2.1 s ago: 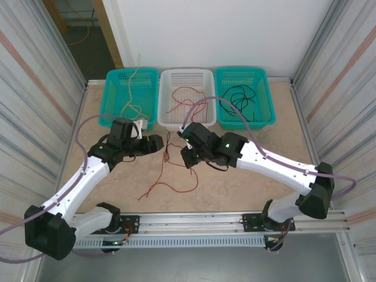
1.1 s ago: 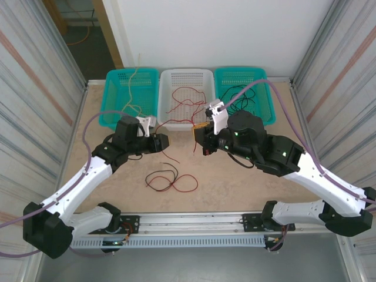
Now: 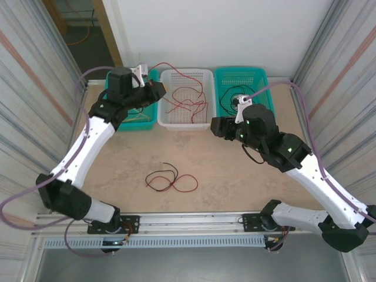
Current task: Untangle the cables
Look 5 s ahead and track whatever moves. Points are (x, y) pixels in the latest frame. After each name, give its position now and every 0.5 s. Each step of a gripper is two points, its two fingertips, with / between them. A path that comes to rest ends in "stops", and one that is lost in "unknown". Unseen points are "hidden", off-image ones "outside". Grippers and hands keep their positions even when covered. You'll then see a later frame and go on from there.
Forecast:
red cable: (179, 87) (183, 95) (186, 100) stops
black cable: (163, 177) (163, 177) (163, 177) (163, 177) (163, 177) (163, 177) (169, 165) (175, 153) (178, 144) (174, 144) (177, 146)
robot's left gripper: (166, 89)/(167, 89) (169, 90)/(178, 83) (162, 91)/(173, 85) (142, 129)/(154, 125) (139, 136)/(150, 132) (140, 137)/(151, 134) (141, 138)/(152, 134) (147, 135)/(157, 132) (159, 133)/(168, 132) (164, 131)/(170, 131) (168, 133)/(173, 134)
robot's right gripper: (213, 120)/(226, 119) (217, 125)/(229, 125) (210, 129)/(222, 128) (185, 161)/(195, 157) (174, 174)/(181, 171) (171, 175)/(177, 173) (176, 165)/(177, 165) (182, 138)/(182, 138) (186, 131)/(186, 131) stops

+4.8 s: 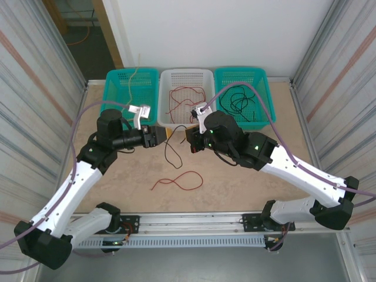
black cable: (175, 145) (180, 146) (178, 146) (177, 143) (176, 132) (175, 120) (173, 121) (173, 128) (198, 122) (235, 103) (241, 99)
robot's left gripper: (166, 131)/(171, 133) (170, 133)/(174, 135) (169, 132)/(174, 135) (172, 134)/(173, 134) (172, 131)/(172, 131) (166, 114)/(166, 114) (166, 113)/(166, 113) (164, 111)/(164, 111) (157, 117)/(164, 114) (153, 137)/(163, 136) (157, 150)/(167, 150)
robot's right gripper: (187, 130)/(187, 130) (188, 129)/(188, 129) (189, 128)/(189, 128) (189, 127)/(190, 127) (185, 126)/(197, 121) (170, 140)/(181, 133) (170, 139)/(174, 137) (173, 136)/(173, 136) (189, 123)/(189, 123) (243, 79)/(243, 79) (249, 81)/(256, 84)

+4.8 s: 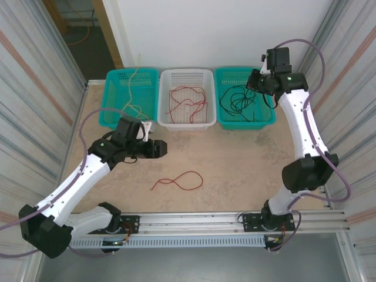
black cable: (241, 98) (240, 102) (240, 106) (239, 109) (239, 109) (239, 109) (239, 109) (239, 109) hidden hidden (239, 109)
red cable: (180, 181) (180, 181) (180, 181) (180, 181) (180, 181) (180, 181) (178, 179) (170, 154) (189, 141) (196, 136) (188, 134)
robot's left gripper: (157, 149)/(167, 149) (157, 152)/(167, 152) (144, 157)/(152, 154) (129, 153)/(136, 149) (129, 154)/(136, 149) (129, 154)/(136, 150) (131, 152)/(138, 148) (141, 135)/(148, 132) (166, 132)/(175, 136) (177, 135)/(187, 140) (182, 137)/(191, 141)
robot's right gripper: (251, 82)/(252, 83) (228, 92)/(238, 94) (182, 161)/(190, 157) (157, 179)/(164, 173) (155, 181)/(160, 177) (157, 180)/(158, 178) (162, 173)/(162, 173) (170, 125)/(170, 125) (182, 102)/(183, 102) (186, 96)/(186, 96) (185, 94)/(185, 93)

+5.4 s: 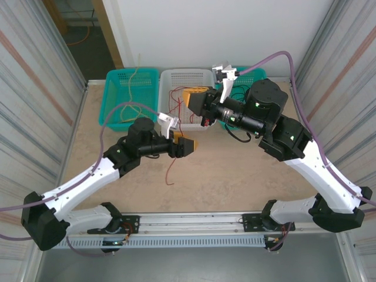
red cable: (176, 142) (191, 145) (191, 139) (190, 137) (173, 104) (177, 66) (193, 87) (199, 95) stops
robot's left gripper: (189, 138)/(198, 144) (194, 141)/(195, 141) (191, 141)/(191, 141) (192, 140)/(193, 140) (164, 102)/(164, 102) (167, 61)/(168, 61) (173, 72)/(185, 67) (161, 73)/(176, 69) (152, 113)/(163, 112) (153, 134)/(163, 134) (156, 136)/(166, 136)
robot's right gripper: (185, 93)/(185, 92) (193, 89)/(194, 89) (228, 79)/(229, 79) (220, 93)/(224, 95) (228, 110)/(240, 114) (237, 123)/(249, 127) (241, 126)/(254, 130) (244, 123)/(258, 127) (232, 105)/(244, 108) (225, 105)/(235, 106) (224, 94)/(232, 95)

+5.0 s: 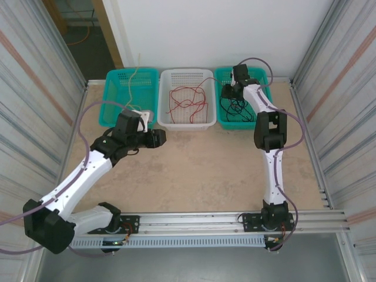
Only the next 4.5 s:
red cable: (199, 95) (196, 96) (194, 98) (192, 101) (190, 105) stops
robot's left gripper: (156, 136)/(165, 136) (158, 134)/(167, 134) (154, 135)/(162, 136) (150, 132)/(160, 133) (135, 127)/(154, 128) (102, 146)/(125, 143) (94, 145)/(115, 140) (103, 135)/(124, 133) (113, 132)/(133, 132) (115, 132)/(135, 133)
robot's right gripper: (224, 94)/(233, 95) (227, 96)/(228, 96) (214, 78)/(214, 78) (191, 95)/(198, 95) (201, 95)/(212, 95) (235, 120)/(258, 122) (268, 139)/(289, 147) (257, 133)/(277, 137) (256, 130)/(275, 134) (254, 129)/(273, 132)

